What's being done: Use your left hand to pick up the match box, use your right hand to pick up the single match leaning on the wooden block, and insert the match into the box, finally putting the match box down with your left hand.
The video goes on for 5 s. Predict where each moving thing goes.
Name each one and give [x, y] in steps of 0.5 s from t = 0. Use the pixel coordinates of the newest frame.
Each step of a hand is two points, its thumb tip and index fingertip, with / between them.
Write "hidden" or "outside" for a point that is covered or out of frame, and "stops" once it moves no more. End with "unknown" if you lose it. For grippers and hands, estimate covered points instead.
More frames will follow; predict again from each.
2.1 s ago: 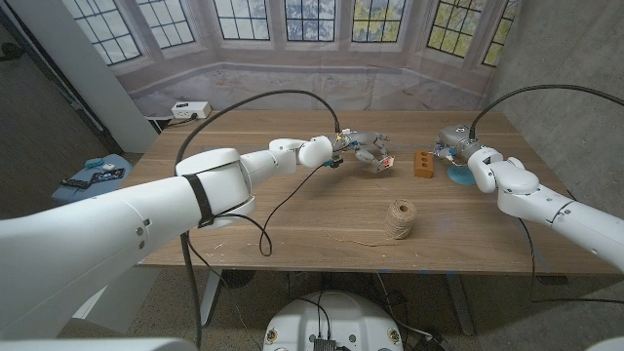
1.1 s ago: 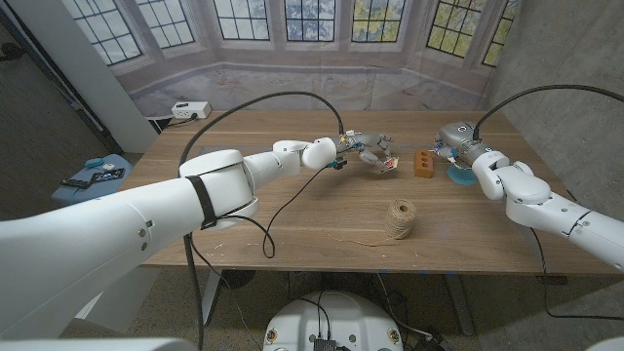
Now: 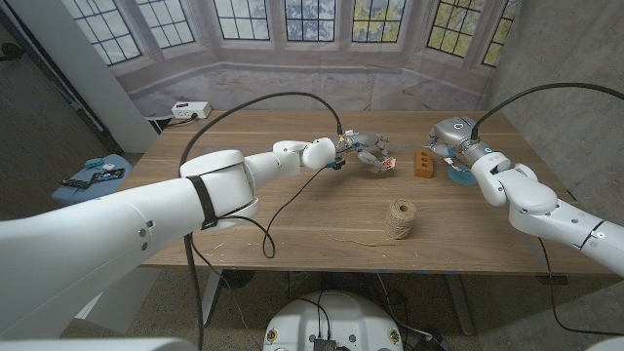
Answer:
wooden match: [425, 146] [421, 145] [419, 143] [418, 141] [417, 139] [415, 139] [413, 140] [410, 140] [406, 140] [398, 139] [392, 139]
right robot hand: [428, 147]/[430, 143] [425, 146]/[426, 141] [423, 144]/[424, 140] [422, 142]/[423, 138] [421, 140]/[422, 137] [419, 140]/[420, 137] [416, 141]/[417, 137] [414, 141]/[414, 137] [410, 141]/[410, 137] [403, 141]/[401, 137] [398, 141]/[395, 137]

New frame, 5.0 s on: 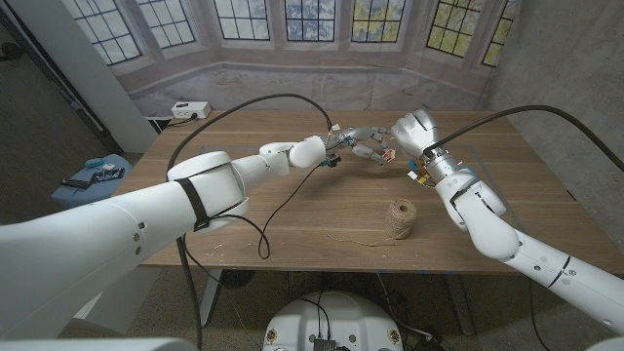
right robot hand: [398, 141]/[395, 137] [395, 142]/[392, 137] [393, 143]/[390, 138] [393, 144]/[389, 139] [394, 145]/[390, 141] [396, 147]/[392, 143] [397, 150]/[393, 145] [398, 153]/[394, 148] [400, 155]/[396, 150] stops

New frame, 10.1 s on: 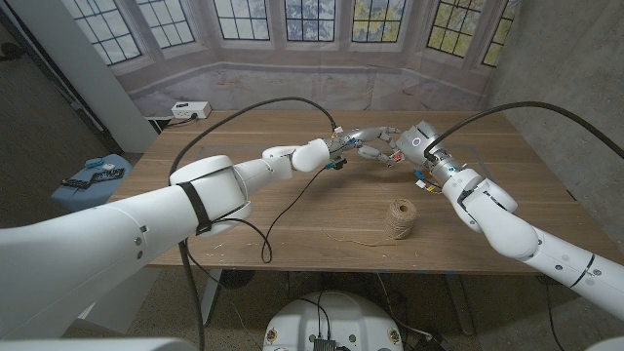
red and white match box: [397, 156] [397, 156] [394, 156] [392, 157] [387, 160] [381, 162] [377, 162] [372, 164] [368, 164] [363, 164] [360, 164]
wooden match: hidden hidden [403, 151] [405, 149] [407, 147] [409, 143] [409, 133] [409, 114] [408, 100] [407, 94] [406, 93]
left robot hand: [391, 162]/[396, 150] [391, 162]/[396, 150] [388, 161]/[394, 150] [386, 163]/[392, 151] [381, 167]/[386, 154] [375, 168]/[379, 156] [371, 168]/[376, 156] [366, 169]/[372, 157] [361, 169]/[367, 157] [357, 169]/[362, 157] [353, 169]/[359, 158]
right robot hand: [404, 153]/[400, 148] [404, 153]/[401, 148] [407, 151]/[403, 146] [409, 149]/[406, 144] [411, 147]/[408, 142] [413, 144]/[411, 139] [412, 135]/[411, 130] [412, 118]/[412, 113] [411, 105]/[412, 99] [411, 100]/[411, 94] [410, 98]/[409, 93]

